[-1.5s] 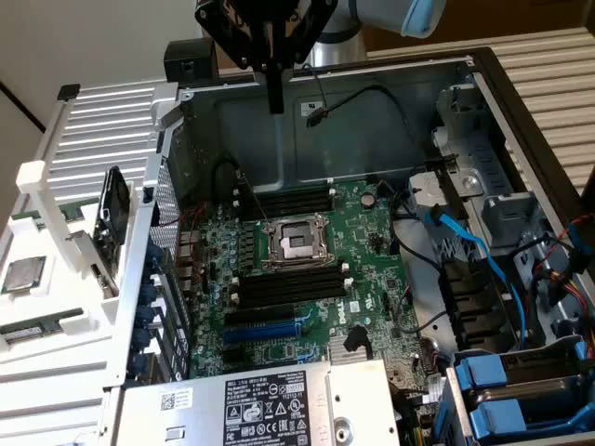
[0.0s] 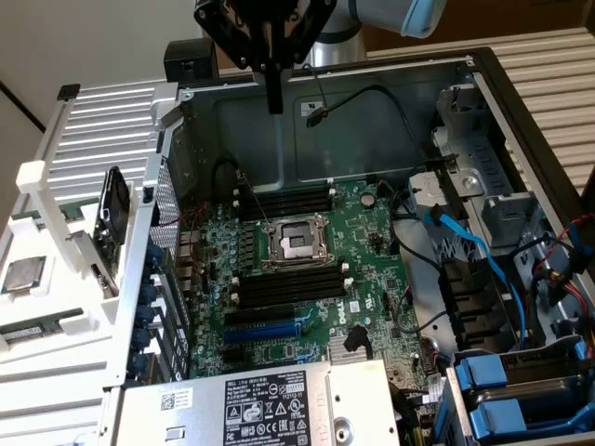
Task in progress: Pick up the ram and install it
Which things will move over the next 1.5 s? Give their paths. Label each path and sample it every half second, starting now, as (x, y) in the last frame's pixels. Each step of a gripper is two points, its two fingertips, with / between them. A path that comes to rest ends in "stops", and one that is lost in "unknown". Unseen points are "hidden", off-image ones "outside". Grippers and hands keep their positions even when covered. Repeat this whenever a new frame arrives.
black robot gripper: (272, 113)/(279, 113) (251, 117)/(258, 116) (228, 119)/(235, 118) (204, 122)/(210, 121)

